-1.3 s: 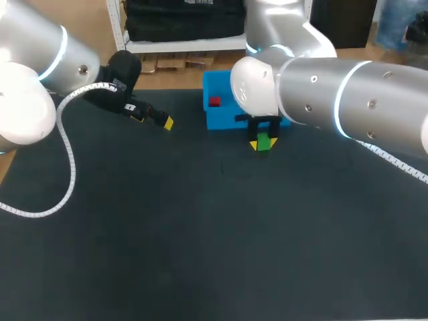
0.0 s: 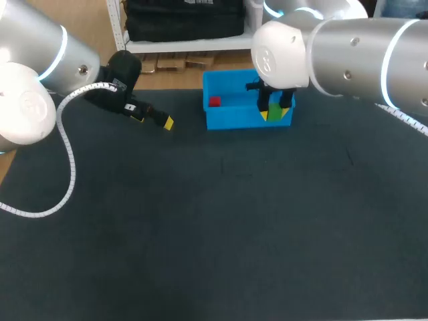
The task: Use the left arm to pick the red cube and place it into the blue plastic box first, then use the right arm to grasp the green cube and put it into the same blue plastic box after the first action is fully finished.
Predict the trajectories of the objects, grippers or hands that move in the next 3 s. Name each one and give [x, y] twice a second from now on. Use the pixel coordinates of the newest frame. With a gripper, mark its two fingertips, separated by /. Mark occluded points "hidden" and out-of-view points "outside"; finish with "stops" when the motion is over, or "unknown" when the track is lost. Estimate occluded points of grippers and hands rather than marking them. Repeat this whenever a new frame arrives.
green cube: [274, 112] [275, 98] [276, 84] [274, 73] [270, 66] [268, 60] [267, 60]
right gripper: [266, 120]/[282, 118] [266, 106]/[282, 103] [266, 92]/[283, 89] [264, 81]/[281, 78] [261, 74]/[278, 71] [260, 67]/[276, 65] [260, 68]/[275, 66]

